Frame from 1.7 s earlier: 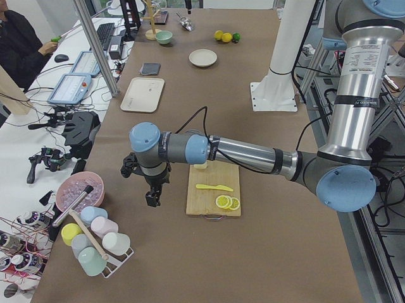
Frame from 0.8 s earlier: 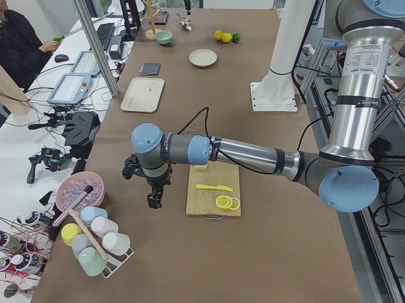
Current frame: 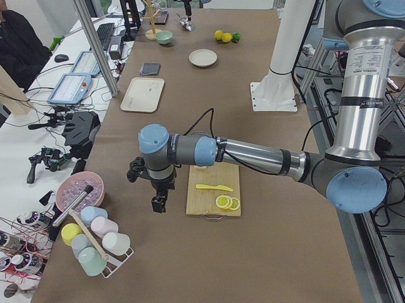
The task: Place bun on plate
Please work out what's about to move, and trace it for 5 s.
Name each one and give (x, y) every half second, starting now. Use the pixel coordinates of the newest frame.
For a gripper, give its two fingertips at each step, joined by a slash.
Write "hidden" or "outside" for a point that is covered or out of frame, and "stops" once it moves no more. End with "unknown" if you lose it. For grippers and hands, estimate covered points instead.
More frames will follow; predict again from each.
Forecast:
cream round plate: (203, 58) (203, 58) (203, 58) (203, 58) (203, 58) (203, 58) (204, 58) (206, 57) (205, 67) (205, 78) (205, 90)
left gripper: (156, 211)/(161, 212) (160, 211)/(165, 212) (163, 211)/(168, 213) (163, 211)/(168, 212) (162, 210)/(167, 212) (162, 208)/(167, 209) (163, 207)/(168, 208) (164, 206)/(169, 207) (172, 193)/(175, 192) (180, 179)/(181, 176) (190, 173)/(190, 169)
right gripper: (189, 21)/(190, 20) (190, 23)/(190, 22) (191, 26)/(191, 25) (193, 34)/(194, 33) (196, 43)/(196, 41) (200, 48)/(200, 46) (201, 51)/(202, 49) (201, 52)/(202, 50) (202, 60)/(203, 58) (204, 70)/(204, 68) (204, 81)/(204, 79)

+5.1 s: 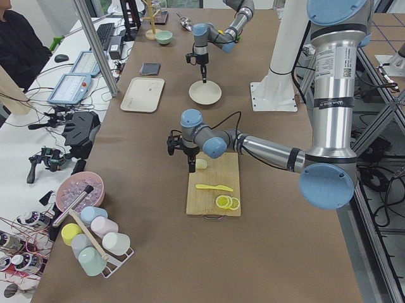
pale bun: (201, 164) (201, 164) (201, 164) (201, 164) (201, 161) (202, 152) (203, 122) (204, 93) (204, 93) (204, 96) (204, 97)
left gripper: (192, 172)/(192, 168) (195, 172)/(195, 166) (197, 171)/(198, 165) (200, 170)/(200, 163) (202, 166)/(202, 159) (203, 156)/(203, 150) (205, 126)/(205, 121) (206, 96)/(207, 92) stops
right gripper: (204, 83)/(204, 81) (204, 84)/(204, 82) (204, 85)/(204, 83) (204, 86)/(204, 84) (204, 85)/(204, 83) (202, 80)/(202, 78) (195, 60)/(195, 58) (188, 39)/(188, 38) (191, 34)/(191, 33) (195, 30)/(196, 29) (197, 29)/(197, 28)

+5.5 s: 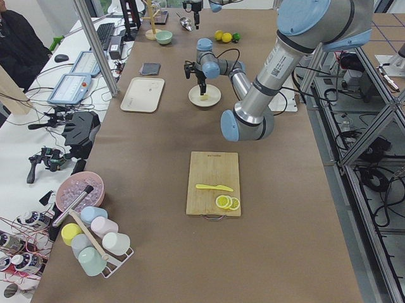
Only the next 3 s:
left gripper: (202, 95)/(204, 92) (177, 114)/(179, 111) (163, 157)/(165, 156) (150, 204)/(154, 205) (149, 224)/(154, 225) (154, 221)/(158, 222) (154, 217)/(159, 218)
right gripper: (197, 30)/(197, 28) (192, 23)/(192, 22) (192, 19)/(192, 18) (192, 16)/(193, 15) (192, 13)/(193, 12) stops

